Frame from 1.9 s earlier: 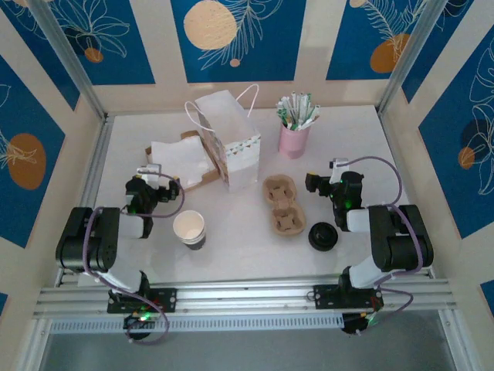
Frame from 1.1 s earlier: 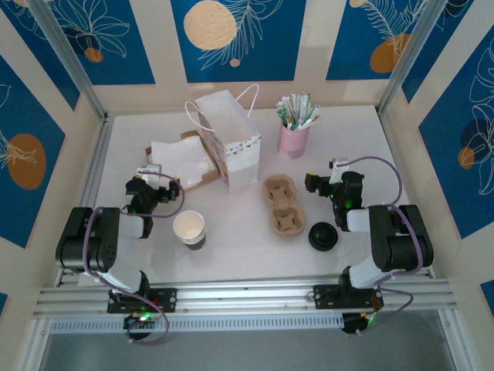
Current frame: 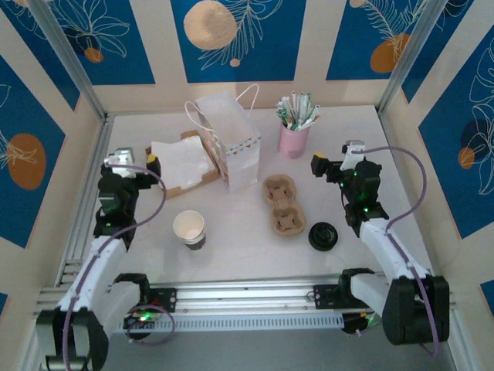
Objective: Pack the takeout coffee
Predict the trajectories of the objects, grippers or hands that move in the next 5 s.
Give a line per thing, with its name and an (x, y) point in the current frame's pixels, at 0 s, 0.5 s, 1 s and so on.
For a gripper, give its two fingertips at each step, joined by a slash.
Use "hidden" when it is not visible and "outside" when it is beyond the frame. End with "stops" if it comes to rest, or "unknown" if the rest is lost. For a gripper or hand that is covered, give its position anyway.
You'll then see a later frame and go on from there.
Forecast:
robot's left gripper: (120, 158)/(151, 156) (117, 159)/(142, 151) (152, 183)/(170, 175) (140, 209)/(159, 194) (141, 239)/(155, 225) (160, 248)/(168, 238) (165, 248)/(172, 240) (167, 246)/(173, 237) (169, 245)/(176, 237) stops
robot's right gripper: (318, 154)/(345, 153) (318, 151)/(343, 155) (314, 170)/(332, 182) (285, 185)/(297, 189) (233, 204)/(247, 199) (206, 215)/(217, 208) (197, 217)/(205, 211) (197, 220)/(204, 214) (198, 220)/(203, 216) (201, 218)/(202, 217) (202, 216)/(203, 215)

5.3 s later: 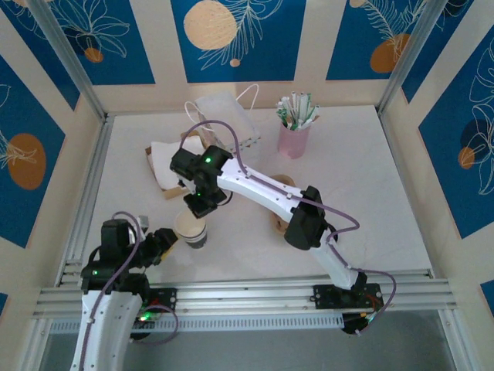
paper coffee cup: (191, 226) (187, 220) (194, 208) (221, 200) (247, 219) (254, 229) stops
robot's left gripper: (172, 245)/(179, 236) (172, 245)/(179, 235) (168, 244)/(179, 230) (153, 227)/(171, 212) (173, 215)/(193, 206) (215, 209)/(241, 213) (220, 206)/(246, 210) (223, 206)/(249, 211) (231, 206)/(257, 212) (237, 210)/(262, 219) (237, 210)/(263, 219)
robot's right gripper: (203, 214)/(203, 214) (199, 210)/(200, 210) (201, 197)/(202, 196) (242, 190)/(243, 189) (264, 214)/(264, 214) (269, 223)/(269, 222) (266, 225)/(273, 224) (273, 210)/(297, 209) (310, 212)/(337, 224) (315, 224)/(341, 237) (313, 227)/(337, 239)

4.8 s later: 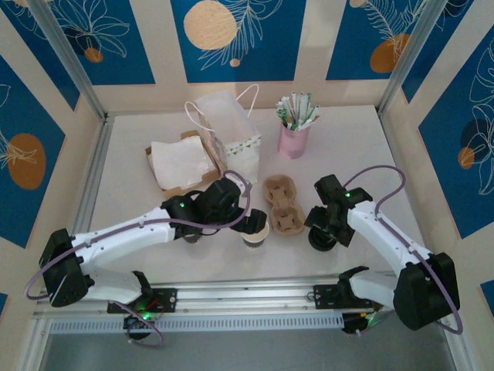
black cup lid: (323, 236) (323, 236) (323, 236) (323, 236) (323, 236) (324, 231) (311, 218) (282, 216) (259, 223) (256, 226) (256, 226)
robot's left gripper: (237, 210)/(263, 219) (237, 210)/(263, 219) (237, 210)/(263, 219) (237, 210)/(263, 219) (237, 210)/(263, 219) (237, 209)/(262, 218) (223, 201)/(249, 209) (201, 203)/(227, 209) (187, 212)/(211, 215) stops
robot's right gripper: (313, 226)/(338, 238) (314, 227)/(337, 239) (315, 227)/(336, 239) (316, 227)/(336, 238) (317, 227)/(336, 238) (317, 223)/(337, 234) (310, 209)/(330, 219) (272, 211)/(294, 212) (247, 223)/(269, 217) (246, 227)/(268, 220) (246, 227)/(267, 220)

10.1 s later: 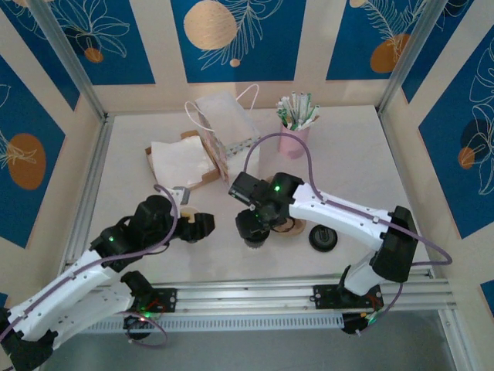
robot's left gripper: (191, 216)/(213, 218) (200, 216)/(214, 217) (201, 216)/(215, 217) (201, 216)/(215, 217) (201, 216)/(215, 217) (201, 216)/(215, 217) (201, 215)/(215, 216) (200, 216)/(215, 217) (195, 201)/(218, 203) (196, 182)/(222, 185) (218, 196)/(234, 198)
robot's right gripper: (247, 230)/(269, 221) (255, 229)/(258, 227) (258, 234)/(260, 233) (258, 235)/(261, 234) (255, 231)/(259, 229) (254, 231)/(258, 230) (254, 232)/(258, 231) (253, 232)/(258, 230) (250, 214)/(269, 207) (279, 209)/(308, 202) (283, 200)/(312, 198)

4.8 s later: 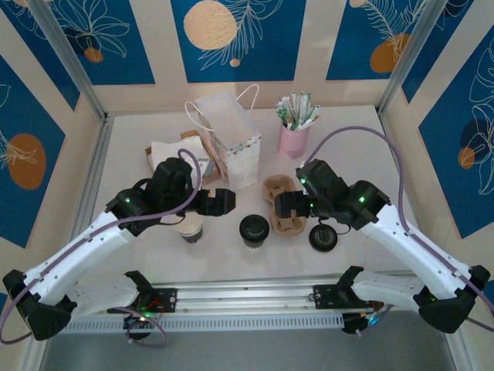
robot's left gripper: (211, 195)/(234, 198) (234, 199)/(247, 199) (256, 197)/(267, 194) (261, 197)/(270, 192) (265, 195)/(272, 191) (266, 194)/(273, 190) (266, 194)/(274, 189) (266, 194)/(274, 189) (267, 194)/(275, 189) (271, 193)/(279, 188) (275, 192)/(280, 188)
robot's right gripper: (281, 204)/(311, 201) (283, 199)/(308, 198) (288, 198)/(309, 200) (286, 197)/(306, 200) (286, 201)/(304, 203) (286, 200)/(303, 203) (286, 200)/(303, 203) (286, 200)/(303, 203) (286, 201)/(303, 204) (286, 201)/(303, 204) (292, 201)/(307, 205)

